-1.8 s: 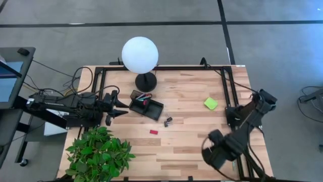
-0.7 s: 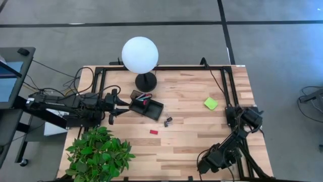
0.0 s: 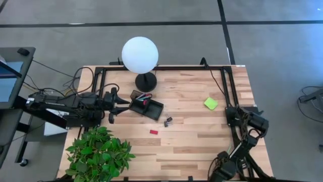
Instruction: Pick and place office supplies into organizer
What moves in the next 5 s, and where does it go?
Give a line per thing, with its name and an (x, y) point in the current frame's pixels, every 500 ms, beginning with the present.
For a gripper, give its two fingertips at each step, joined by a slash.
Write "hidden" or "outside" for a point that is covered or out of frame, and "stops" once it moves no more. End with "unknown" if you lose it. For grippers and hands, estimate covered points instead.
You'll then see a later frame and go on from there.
green pencil: (225, 157) hidden (183, 127) (174, 124) (175, 124) stops
robot's right gripper: (234, 172)/(238, 171) (218, 154)/(221, 153) (193, 134)/(196, 132) (165, 127)/(167, 125) (167, 134)/(169, 132) (172, 150)/(173, 147) (181, 141)/(183, 139) (177, 138)/(178, 137) (173, 134)/(176, 132) (171, 137)/(174, 134) (172, 139)/(175, 137)

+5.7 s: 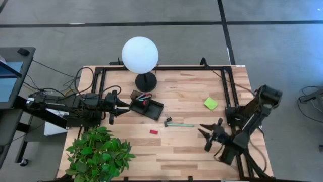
black binder clip: (167, 124) (167, 124) (167, 124) (167, 124) (167, 124) (167, 124) (167, 124) (167, 124) (166, 124) (156, 151) (155, 152)
robot's right gripper: (197, 128)/(199, 125) (197, 123)/(199, 120) (188, 128)/(189, 125) (188, 126)/(188, 122) (188, 125)/(188, 122) (182, 125)/(182, 122) (183, 126)/(183, 122) (180, 126)/(180, 122) (180, 130)/(180, 126) (175, 127)/(176, 123) (174, 126)/(174, 123)

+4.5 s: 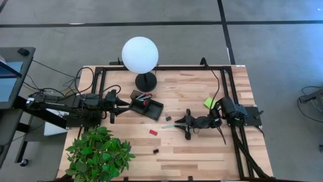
green pencil: (175, 126) (174, 124) (175, 127) (174, 127) (171, 125) (161, 116) (151, 107) (145, 103) (140, 100) stops
robot's left gripper: (130, 105)/(130, 109) (130, 105)/(130, 109) (130, 105)/(130, 109) (130, 103)/(130, 107) (130, 104)/(130, 107) (130, 104)/(130, 107) (130, 103)/(130, 107) (130, 100)/(129, 105) (136, 98)/(135, 107) (136, 94)/(136, 102) (136, 95)/(136, 101)
robot's right gripper: (175, 127)/(176, 123) (174, 126)/(174, 123) (176, 130)/(175, 126) (170, 130)/(169, 126) (169, 130)/(168, 129) (161, 125)/(161, 124) (148, 108)/(147, 107) (137, 100)/(138, 98) stops

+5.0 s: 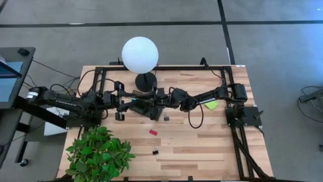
robot's left gripper: (136, 95)/(136, 101) (134, 95)/(134, 100) (134, 98)/(134, 98) (138, 95)/(138, 95) (136, 91)/(137, 92) (127, 90)/(127, 90) (136, 93)/(137, 95) (139, 87)/(142, 92) (143, 98)/(144, 104) (142, 101)/(142, 107) (142, 101)/(142, 107)
robot's right gripper: (136, 99)/(137, 97) (137, 99)/(137, 97) (137, 100)/(137, 97) (138, 99)/(138, 93) (144, 109)/(143, 103) (151, 125)/(151, 120) (151, 126)/(151, 120) (156, 127)/(156, 122) (150, 132)/(151, 128) stops

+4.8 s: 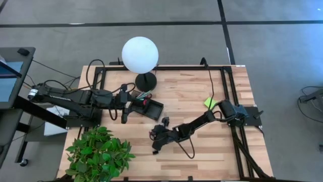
green pencil: (143, 96) (143, 96) (138, 94) (139, 95) (140, 95) (139, 94) (139, 93) stops
red eraser: (153, 132) (146, 126) (137, 102) (136, 107) hidden hidden hidden hidden hidden (138, 106) (138, 106)
robot's left gripper: (142, 101)/(142, 107) (139, 95)/(140, 100) (128, 89)/(128, 94) (127, 91)/(128, 95) (127, 91)/(128, 96) (127, 92)/(128, 96) (127, 92)/(128, 96) (127, 93)/(128, 97) (127, 93)/(128, 98) stops
robot's right gripper: (151, 134)/(152, 130) (145, 126)/(145, 125) (136, 102)/(136, 102) (135, 107)/(135, 107) (133, 104)/(133, 104) (133, 102)/(134, 101) (132, 104)/(134, 101) (134, 105)/(137, 101) (128, 109)/(131, 105) (166, 107)/(168, 104) (172, 118)/(176, 116)

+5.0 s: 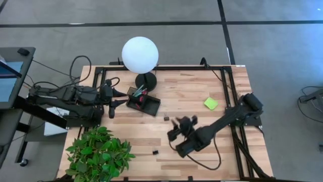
robot's right gripper: (172, 118)/(176, 116) (163, 123)/(166, 121) (155, 123)/(158, 121) (165, 120)/(168, 118) (164, 117)/(167, 116) (164, 119)/(167, 117) stops

